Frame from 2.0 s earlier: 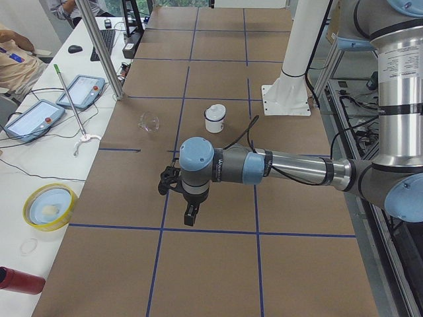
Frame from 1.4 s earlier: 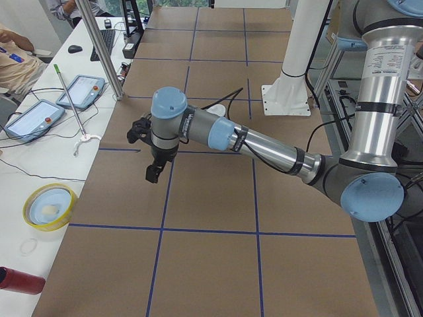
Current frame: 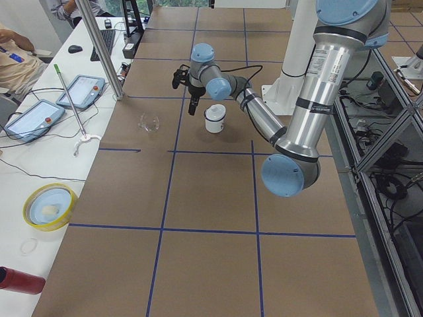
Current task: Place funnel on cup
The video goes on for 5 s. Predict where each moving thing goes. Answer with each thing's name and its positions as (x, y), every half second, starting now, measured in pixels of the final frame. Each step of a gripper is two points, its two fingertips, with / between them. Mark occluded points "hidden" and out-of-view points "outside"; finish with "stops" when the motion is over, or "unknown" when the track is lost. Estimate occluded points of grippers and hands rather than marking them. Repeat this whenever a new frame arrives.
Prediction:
white round lid: (215, 112) (215, 112) (215, 112) (215, 112) (215, 111) (216, 110) (216, 110) (216, 112) (218, 126) (220, 141) (221, 142)
robot's left gripper: (197, 111)/(201, 97) (209, 111)/(210, 99) (211, 112)/(213, 101) (213, 111)/(214, 101) (214, 111)/(214, 104) (213, 107)/(214, 103) (213, 98)/(214, 93) (216, 117)/(217, 112) (221, 137)/(221, 132) (221, 142)/(221, 136) (220, 141)/(221, 134)

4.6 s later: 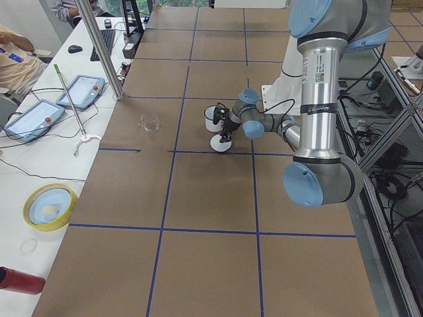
clear glass funnel: (149, 122) (149, 122) (149, 122) (149, 122) (149, 122) (149, 122) (149, 122) (147, 118) (150, 101) (167, 88) (193, 91)
robot's left gripper: (221, 141)/(221, 136) (220, 141)/(221, 133) (212, 127)/(212, 112) (193, 110)/(187, 94) (171, 113)/(161, 99) (157, 120)/(147, 107) (147, 120)/(140, 112) (142, 117)/(139, 114) (140, 94)/(140, 93) (162, 68)/(161, 68) (197, 80)/(197, 80)

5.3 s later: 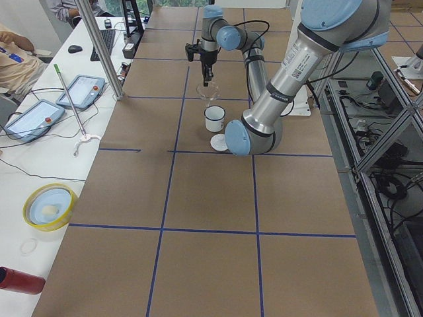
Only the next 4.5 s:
clear glass funnel: (208, 92) (211, 99) (213, 106) (214, 109) stops
robot's left gripper: (206, 88)/(206, 87) (208, 96)/(208, 96) (212, 104)/(212, 103) (214, 106)/(214, 105) (212, 104)/(212, 97) (189, 129)/(195, 116) (174, 192)/(185, 176) (188, 233)/(195, 210) (192, 233)/(199, 209) (193, 232)/(200, 209)

